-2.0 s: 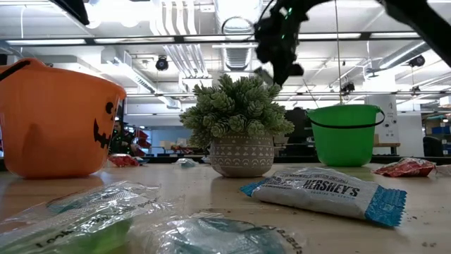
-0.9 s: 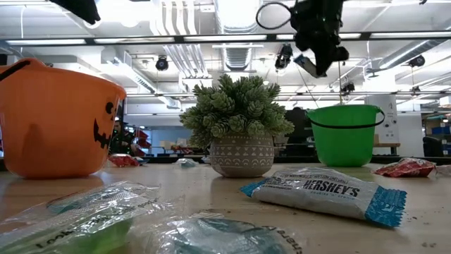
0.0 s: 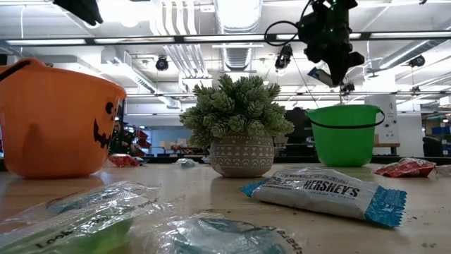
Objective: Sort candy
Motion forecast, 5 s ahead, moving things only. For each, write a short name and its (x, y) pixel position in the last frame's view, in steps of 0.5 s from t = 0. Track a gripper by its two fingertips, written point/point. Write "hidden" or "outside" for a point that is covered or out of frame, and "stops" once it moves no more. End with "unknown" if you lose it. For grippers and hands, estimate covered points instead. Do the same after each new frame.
robot's left gripper: (95, 26)/(101, 24) (98, 25)/(103, 23) (96, 17)/(101, 15) (81, 30)/(87, 31) (91, 50)/(96, 50) (100, 65)/(106, 63) (114, 95)/(123, 94) (103, 113)/(113, 114) (105, 118)/(115, 118) (136, 105)/(145, 104) (125, 110)/(133, 111)
robot's right gripper: (338, 86)/(338, 86) (339, 87)/(344, 89) (336, 83)/(342, 86) (328, 77)/(333, 81) (315, 76)/(323, 80) (314, 74)/(321, 78) (315, 74)/(320, 78) (314, 74)/(318, 78) (315, 76)/(318, 80) (320, 81)/(323, 85) (323, 81)/(326, 85)

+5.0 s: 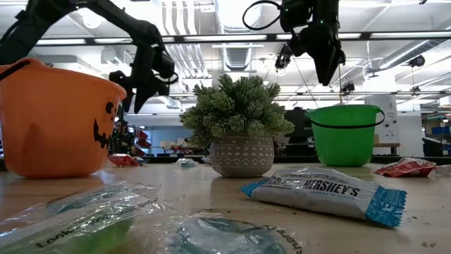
red candy in clear wrapper: (99, 168) (99, 168) (99, 168) (99, 168) (99, 168) (99, 168) (99, 168) (99, 168) (99, 168) (100, 167) (105, 152)
robot's left gripper: (125, 110)/(133, 111) (121, 108)/(127, 109) (103, 117)/(107, 117) (103, 126)/(106, 125) (105, 138)/(109, 137) (106, 144)/(111, 143) (107, 151)/(112, 150) (110, 156)/(115, 155) (110, 157)/(114, 156) (107, 160)/(107, 160) (110, 153)/(110, 153)

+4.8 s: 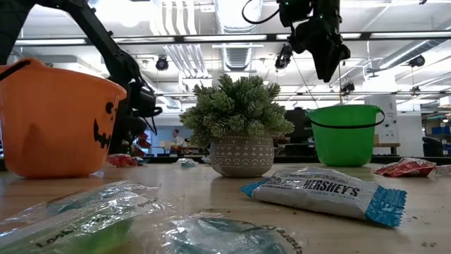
red candy in clear wrapper: (102, 165) (110, 131) (113, 98) (99, 62) (56, 19) hidden hidden hidden hidden hidden hidden
robot's left gripper: (108, 159)/(108, 159) (111, 137)/(111, 137) (106, 99)/(106, 99) (88, 68)/(88, 68) (47, 28)/(47, 28) outside outside outside outside outside outside
robot's right gripper: (322, 76)/(327, 81) (322, 76)/(326, 81) (320, 77)/(325, 81) (317, 77)/(323, 81) (309, 77)/(316, 81) (307, 77)/(314, 81) (307, 77)/(315, 81) (308, 74)/(315, 79) (307, 74)/(315, 79) (312, 60)/(319, 68) (350, 23)/(357, 33)

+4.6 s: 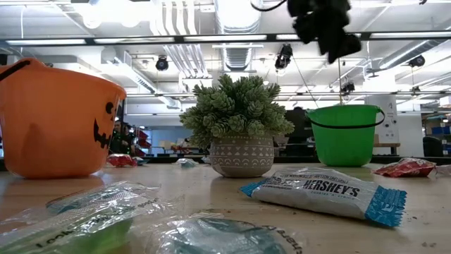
red wrapped candy bar: (407, 168) (407, 168) (407, 168) (407, 168) (407, 168) (407, 168) (404, 168) (400, 169) (404, 167) (349, 96) (277, 41)
robot's right gripper: (324, 50)/(330, 59) (354, 21)/(363, 30) (385, 32)/(395, 39) (370, 78)/(382, 83) (397, 97)/(415, 102) (393, 129)/(419, 132) (394, 149)/(423, 153) (399, 163)/(421, 167) (403, 160)/(404, 160) (345, 90)/(345, 91) (273, 30)/(274, 31)

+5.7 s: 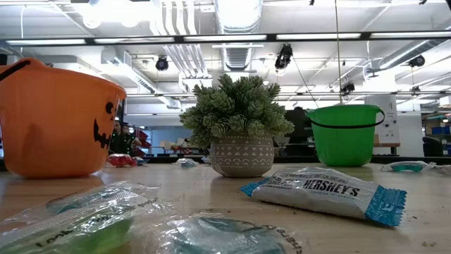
red wrapped candy bar: hidden hidden hidden hidden hidden hidden hidden (101, 25) (48, 20) hidden hidden
robot's left gripper: outside outside outside outside outside outside outside (106, 21)/(106, 21) (56, 18)/(56, 18) (55, 31)/(45, 19) (54, 31)/(42, 19)
robot's right gripper: outside outside outside outside outside outside outside outside/(201, 2) (239, 33)/(242, 39) (236, 39)/(243, 46) (226, 52)/(235, 57)

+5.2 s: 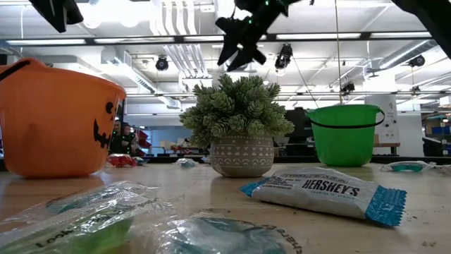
robot's left gripper: (58, 32)/(48, 21) (71, 39)/(68, 30) (84, 47)/(85, 41) (94, 65)/(98, 64) (120, 100)/(124, 98) (132, 128)/(136, 127) (130, 129)/(134, 127) (118, 140)/(122, 138) (115, 147)/(120, 144) (113, 148)/(117, 146) (110, 150)/(114, 148)
robot's right gripper: (220, 62)/(228, 70) (228, 85)/(234, 91) (223, 85)/(228, 91) (217, 95)/(222, 102) (218, 87)/(222, 94) (220, 88)/(224, 95) (222, 91)/(227, 98) (223, 92)/(228, 99) (225, 92)/(230, 100) (226, 87)/(230, 94) (227, 87)/(231, 94)

